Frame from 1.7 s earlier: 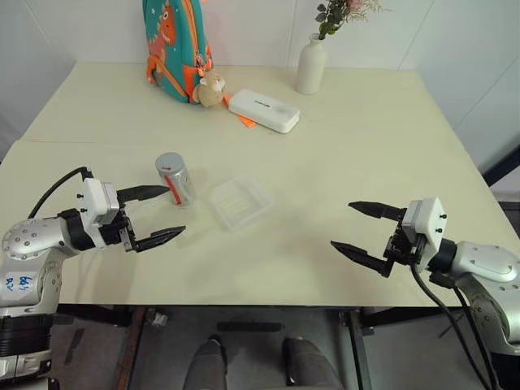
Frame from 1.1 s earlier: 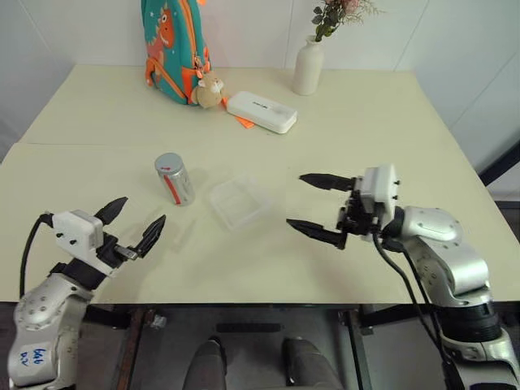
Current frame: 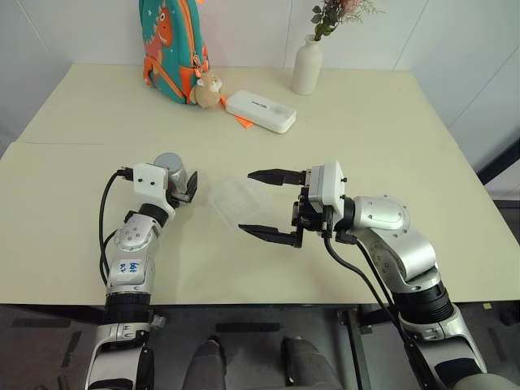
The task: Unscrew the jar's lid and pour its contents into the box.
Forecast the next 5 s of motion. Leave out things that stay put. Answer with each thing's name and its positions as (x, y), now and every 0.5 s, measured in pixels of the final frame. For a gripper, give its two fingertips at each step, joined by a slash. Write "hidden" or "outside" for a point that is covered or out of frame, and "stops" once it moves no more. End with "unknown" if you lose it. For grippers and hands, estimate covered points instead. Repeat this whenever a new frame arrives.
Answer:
silver jar with red stripe: (175, 180) (187, 185) (200, 190) (222, 191) (228, 193) (234, 202) (230, 202) (224, 197) stops
grey lid with red arrow: (168, 164) (182, 165) (195, 165) (219, 167) (226, 170) (233, 178) (229, 178) (222, 173) stops
left gripper: (159, 167)/(197, 171) (184, 171)/(208, 182) (208, 174)/(219, 193) (235, 176)/(245, 195) (242, 180)/(250, 199) (250, 189)/(257, 210) (250, 190)/(254, 213) (245, 185)/(248, 208) (245, 184)/(249, 206) (246, 180)/(250, 202) (243, 180)/(247, 202)
right gripper: (247, 175)/(238, 225) (236, 158)/(221, 204) (224, 140)/(204, 184) (215, 146)/(195, 185) (215, 147)/(197, 178) (215, 159)/(209, 190) (224, 156)/(226, 196) (225, 144)/(224, 190) (207, 137)/(199, 186) (208, 137)/(197, 184) (241, 132)/(230, 176)

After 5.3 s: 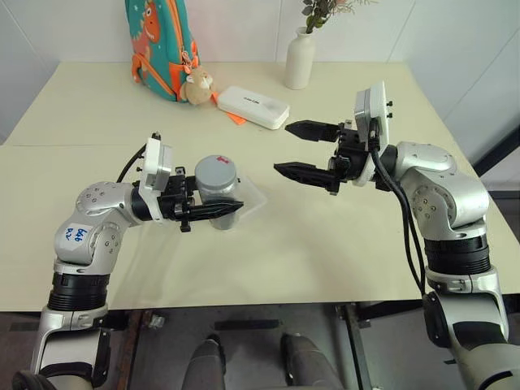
silver jar with red stripe: (219, 196) (222, 196) (224, 194) (225, 193) (224, 193) (224, 193) (225, 192) (225, 191) (226, 190) (219, 187) (204, 177)
grey lid with red arrow: (215, 172) (218, 172) (221, 170) (222, 167) (221, 167) (221, 167) (222, 166) (222, 158) (222, 146) (275, 142) (347, 207)
left gripper: (240, 180)/(244, 204) (242, 181)/(246, 203) (244, 180)/(249, 202) (244, 178)/(249, 200) (244, 177)/(249, 199) (244, 177)/(249, 200) (245, 177)/(250, 199) (245, 176)/(250, 198) (245, 175)/(250, 197) (238, 172)/(244, 193) (220, 161)/(229, 180)
right gripper: (284, 128)/(273, 166) (242, 129)/(230, 173) (201, 136)/(190, 182) (218, 140)/(208, 183) (240, 139)/(231, 179) (241, 144)/(238, 185) (219, 142)/(216, 183) (208, 140)/(205, 177) (207, 129)/(203, 157) (265, 127)/(255, 146) (351, 189)/(331, 200)

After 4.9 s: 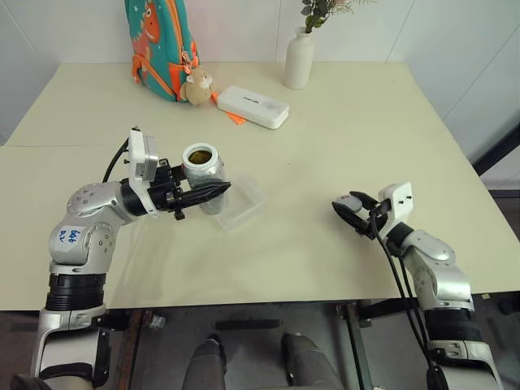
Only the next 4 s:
silver jar with red stripe: (206, 180) (186, 160) (156, 135) (178, 125) (180, 130) (157, 138) (135, 146) (99, 165) (87, 174)
left gripper: (223, 165)/(232, 184) (202, 145)/(211, 162) (168, 123)/(178, 134) (180, 122)/(191, 108) (176, 128)/(196, 115) (151, 131)/(172, 125) (125, 134)/(149, 135) (88, 154)/(114, 154) (73, 177)/(112, 178)
right gripper: (349, 192)/(331, 202) (346, 173)/(322, 194) (309, 153)/(290, 193) (312, 163)/(293, 198) (313, 164)/(292, 199) (313, 168)/(294, 204) (314, 171)/(295, 208) (312, 175)/(297, 214) (310, 176)/(295, 215)

